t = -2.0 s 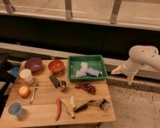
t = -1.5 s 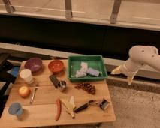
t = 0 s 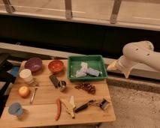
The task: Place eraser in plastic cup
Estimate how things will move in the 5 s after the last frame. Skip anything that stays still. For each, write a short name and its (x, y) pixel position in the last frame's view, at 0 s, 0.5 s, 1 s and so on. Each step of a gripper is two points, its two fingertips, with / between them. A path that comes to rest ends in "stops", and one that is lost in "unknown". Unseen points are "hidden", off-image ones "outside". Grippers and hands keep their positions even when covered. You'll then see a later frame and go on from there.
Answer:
robot's right gripper: (110, 69)/(128, 76) (96, 66)/(114, 68) (93, 67)/(111, 67) (85, 65)/(103, 64) (72, 64)/(89, 60) (63, 65)/(79, 61) (63, 65)/(79, 60) (58, 65)/(72, 59) (52, 69)/(66, 63) (51, 69)/(65, 63) (50, 73)/(64, 67)

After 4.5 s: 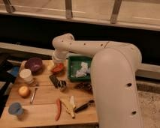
robot's right gripper: (51, 69)/(65, 63) (50, 73)/(64, 67) (49, 76)/(63, 72) (49, 78)/(62, 74) (49, 79)/(62, 75) (49, 79)/(62, 75) (47, 78)/(60, 73) (44, 79)/(57, 73) (46, 81)/(59, 75) (50, 80)/(57, 77) (52, 78)/(53, 77)

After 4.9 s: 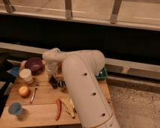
black rectangular eraser: (53, 82) (52, 79) (48, 74) (42, 75) (40, 77) (34, 82) (30, 85) (26, 88) (23, 91) (16, 94) (12, 97)
robot's right gripper: (52, 78)/(53, 78) (51, 76)/(52, 75) (49, 70)/(49, 70) (41, 71)/(42, 70) (38, 73)/(39, 72) (33, 77)/(34, 76) (26, 82)/(27, 82) (25, 83)/(26, 83) (22, 86)/(23, 85) (15, 90)/(15, 89) (10, 92)/(11, 91)

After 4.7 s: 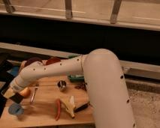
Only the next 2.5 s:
black rectangular eraser: (13, 96) (11, 97) (10, 99) (9, 101) (11, 105) (11, 106)
robot's right gripper: (11, 92)/(12, 91) (10, 92)/(11, 91) (6, 96)/(6, 95) (5, 97)/(6, 96) (7, 100)/(8, 99) (6, 103)/(9, 99)

